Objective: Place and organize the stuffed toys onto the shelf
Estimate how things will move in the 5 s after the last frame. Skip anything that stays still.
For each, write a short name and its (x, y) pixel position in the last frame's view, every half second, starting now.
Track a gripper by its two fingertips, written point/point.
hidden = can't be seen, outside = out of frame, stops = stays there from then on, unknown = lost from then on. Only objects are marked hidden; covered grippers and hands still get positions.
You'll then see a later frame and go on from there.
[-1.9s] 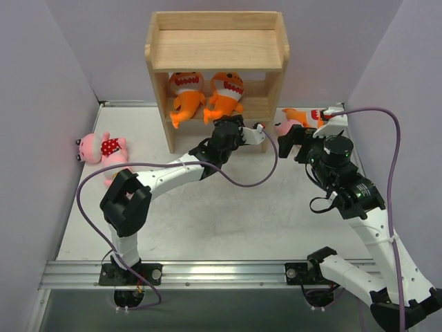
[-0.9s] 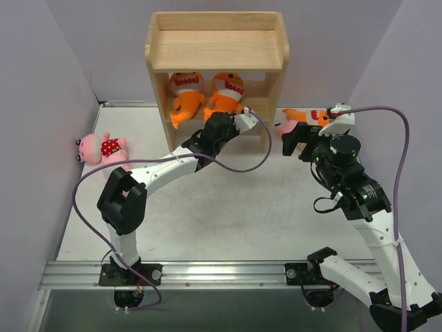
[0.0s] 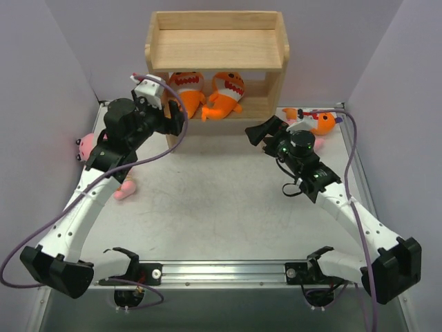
orange shark plush: (225, 95) (225, 95) (225, 95) (227, 93) (229, 91) (220, 91) (216, 93) (216, 93) (215, 93) (221, 93) (223, 93)
robot's left gripper: (165, 105)/(187, 113) (133, 151)/(159, 154) (129, 165)/(154, 167) stops
robot's right gripper: (248, 130)/(264, 139) (220, 122)/(230, 133) (214, 108)/(223, 119) (220, 114)/(220, 114) (224, 103)/(224, 103) (215, 108)/(215, 108) (210, 109)/(210, 109) (212, 109)/(214, 109) (212, 110)/(222, 109) (215, 107)/(229, 107) (215, 111)/(229, 111)

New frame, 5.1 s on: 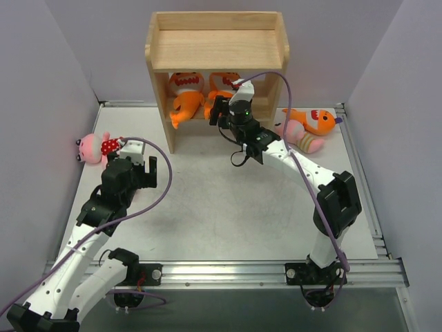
robot's right gripper: (213, 111)/(228, 112) (203, 111)/(221, 114) (205, 115)/(214, 117) (208, 116)/(208, 116) (210, 120)/(210, 120) (207, 123)/(209, 123) (204, 123)/(213, 122) (202, 124)/(219, 122) (224, 109)/(242, 111) (230, 104)/(239, 110) (228, 105)/(236, 111)

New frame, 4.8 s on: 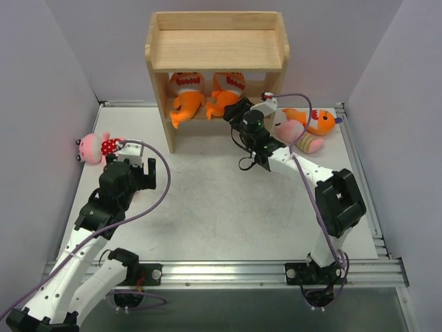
orange shark plush: (226, 93) (225, 93) (224, 92) (219, 90) (217, 91) (219, 93) (217, 93) (215, 92) (216, 93) (218, 93) (224, 93)
robot's left gripper: (127, 165)/(153, 168) (127, 165)/(153, 168) (127, 165)/(153, 168) (127, 165)/(153, 168) (127, 165)/(153, 168) (127, 165)/(153, 168) (127, 165)/(153, 168) (127, 165)/(153, 168) (131, 164)/(157, 167) (139, 163)/(164, 165) (151, 154)/(173, 152)
robot's right gripper: (228, 108)/(236, 113) (227, 102)/(235, 108) (227, 103)/(228, 103) (227, 96)/(227, 97) (219, 104)/(219, 104) (224, 103)/(224, 103) (219, 103)/(219, 103) (219, 100)/(219, 100) (216, 102)/(223, 102) (215, 104)/(233, 104) (218, 104)/(239, 104)

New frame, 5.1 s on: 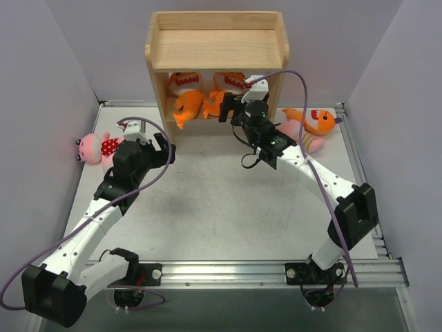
robot's left gripper: (154, 148)/(174, 145) (166, 130)/(182, 125) (174, 127)/(183, 124) (179, 122)/(179, 121) (175, 120)/(175, 120) (164, 117)/(174, 114) (172, 110)/(190, 115) (179, 106)/(196, 114) (183, 106)/(194, 111) (186, 106)/(188, 107) (182, 103)/(183, 104)
robot's right gripper: (223, 105)/(245, 104) (249, 107)/(271, 109) (256, 112)/(278, 113) (260, 116)/(282, 117) (262, 118)/(285, 120) (263, 120)/(286, 121) (265, 123)/(288, 123) (269, 124)/(292, 124) (270, 125)/(294, 126) stops

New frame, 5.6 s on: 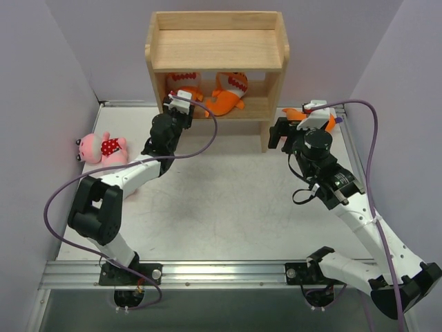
orange shark plush: (228, 93) (228, 93) (228, 93) (228, 93) (228, 93) (227, 92) (226, 92) (220, 90) stops
robot's left gripper: (176, 101)/(190, 105) (176, 97)/(198, 106) (208, 94)/(226, 112) (225, 103)/(238, 122) (227, 100)/(237, 114) (226, 101)/(234, 111) (225, 102)/(228, 105) (221, 101)/(221, 101) (216, 98)/(216, 98) (218, 100)/(218, 100) (217, 101)/(223, 101)
robot's right gripper: (273, 128)/(297, 128) (275, 128)/(298, 129) (276, 129)/(299, 130) (278, 132)/(301, 133) (278, 134)/(302, 134) (280, 135)/(304, 135) (280, 135)/(304, 135) (281, 135)/(305, 136) (284, 136)/(308, 136) stops

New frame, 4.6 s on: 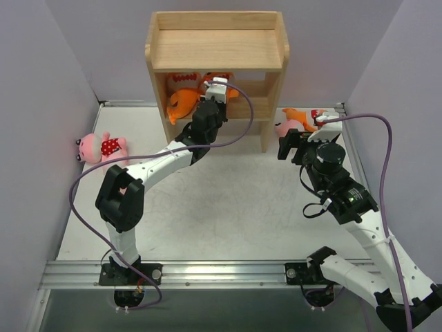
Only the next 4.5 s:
orange shark plush: (218, 90) (218, 90) (218, 91) (225, 94) stops
orange shark plush with purple tag: (313, 121) (313, 121) (313, 121) (313, 121) (313, 121) (313, 121) (313, 121) (313, 121) (314, 115) (329, 95)
robot's left gripper: (220, 100)/(220, 100) (216, 100)/(224, 101) (211, 103)/(228, 105) (203, 101)/(226, 104) (181, 105)/(206, 106) (138, 141)/(163, 141) (127, 161)/(154, 161) stops
robot's right gripper: (283, 138)/(307, 139) (283, 138)/(307, 139) (282, 138)/(306, 139) (282, 138)/(305, 139) (281, 132)/(305, 134) (305, 119)/(326, 129) (330, 115)/(343, 133) (320, 117)/(328, 135) (322, 122)/(323, 124) (338, 100)/(339, 101)

